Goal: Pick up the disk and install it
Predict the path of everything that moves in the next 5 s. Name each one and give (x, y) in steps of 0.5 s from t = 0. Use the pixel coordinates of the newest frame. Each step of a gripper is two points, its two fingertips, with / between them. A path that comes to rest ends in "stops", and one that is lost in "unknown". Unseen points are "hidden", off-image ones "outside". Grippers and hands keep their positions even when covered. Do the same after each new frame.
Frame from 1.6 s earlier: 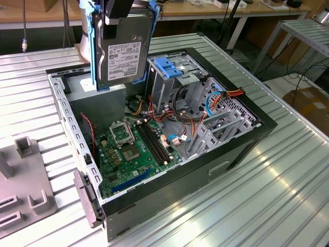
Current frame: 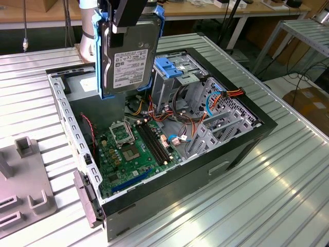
hard disk in blue caddy: (127, 52) (130, 54) (132, 57) (134, 59) (136, 61) (137, 63) (139, 64) (139, 64) (139, 65) (140, 66) (142, 68)
gripper: (111, 36)/(118, 45) (113, 38)/(120, 48) (115, 40)/(122, 50) (117, 42)/(124, 52) (119, 44)/(126, 54) (120, 45)/(128, 56) (122, 46)/(130, 57) (122, 47)/(130, 57) (122, 47)/(130, 57) (123, 48)/(131, 58) (125, 50)/(133, 61)

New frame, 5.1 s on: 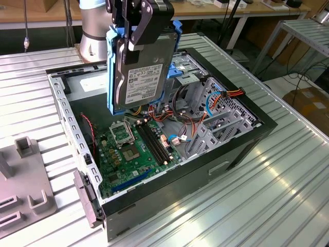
hard disk in blue caddy: (142, 68) (146, 72) (151, 74) (159, 76) (168, 76) (175, 76) (180, 75) (183, 75) (183, 75) (184, 76) (187, 78)
gripper: (125, 51)/(133, 62) (128, 55)/(137, 66) (135, 59)/(144, 71) (145, 59)/(154, 70) (155, 59)/(164, 70) (162, 58)/(171, 69) (168, 58)/(177, 68) (169, 57)/(178, 68) (169, 57)/(178, 68) (169, 58)/(179, 68) (174, 61)/(184, 71)

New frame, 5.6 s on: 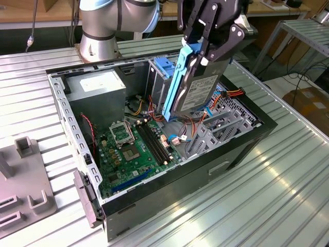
hard disk in blue caddy: (198, 80) (204, 81) (207, 82) (207, 82) (208, 82) (210, 83) (214, 84) (217, 85) (222, 87) (226, 90) (231, 90)
gripper: (188, 63)/(198, 73) (197, 65)/(207, 75) (197, 65)/(207, 75) (198, 65)/(208, 75) (198, 65)/(208, 75) (200, 67)/(210, 77) (202, 69)/(212, 79) (207, 69)/(218, 79) (216, 71)/(227, 82) (219, 74)/(230, 84) (225, 76)/(234, 85)

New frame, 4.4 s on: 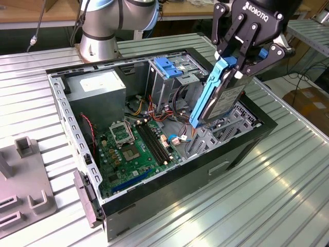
hard disk in blue caddy: (225, 90) (230, 90) (234, 90) (238, 89) (239, 90) (238, 91) (238, 93) (237, 94) (236, 96) (235, 98) (233, 100)
gripper: (219, 74)/(229, 84) (222, 76)/(231, 86) (231, 74)/(241, 84) (236, 73)/(245, 83) (235, 75)/(244, 85) (234, 77)/(244, 86) (234, 78)/(243, 87) (233, 79)/(242, 88) (232, 81)/(241, 90) (231, 83)/(240, 92) (230, 85)/(239, 94)

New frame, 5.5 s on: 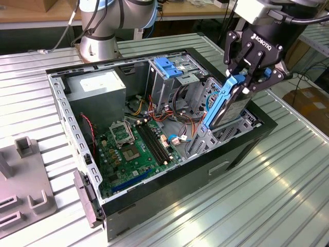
hard disk in blue caddy: (232, 102) (230, 105) (229, 108) (227, 112) (226, 113) (220, 122) (212, 135) stops
gripper: (229, 87)/(237, 97) (227, 90)/(236, 100) (226, 93)/(234, 102) (224, 97)/(232, 106) (223, 99)/(231, 108) (223, 99)/(231, 108) (222, 97)/(232, 109) (224, 101)/(229, 107) (226, 106)/(226, 106) stops

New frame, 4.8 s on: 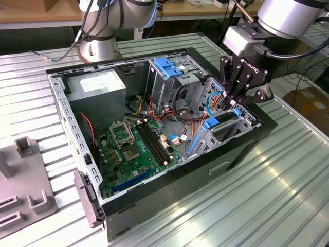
gripper: (226, 106)/(226, 107) (226, 107)/(226, 107) (226, 107)/(226, 107) (229, 106)/(229, 106) (232, 104)/(232, 104) (237, 102)/(237, 103) (238, 102)/(238, 102) (239, 102)/(239, 102) (241, 101)/(241, 101) stops

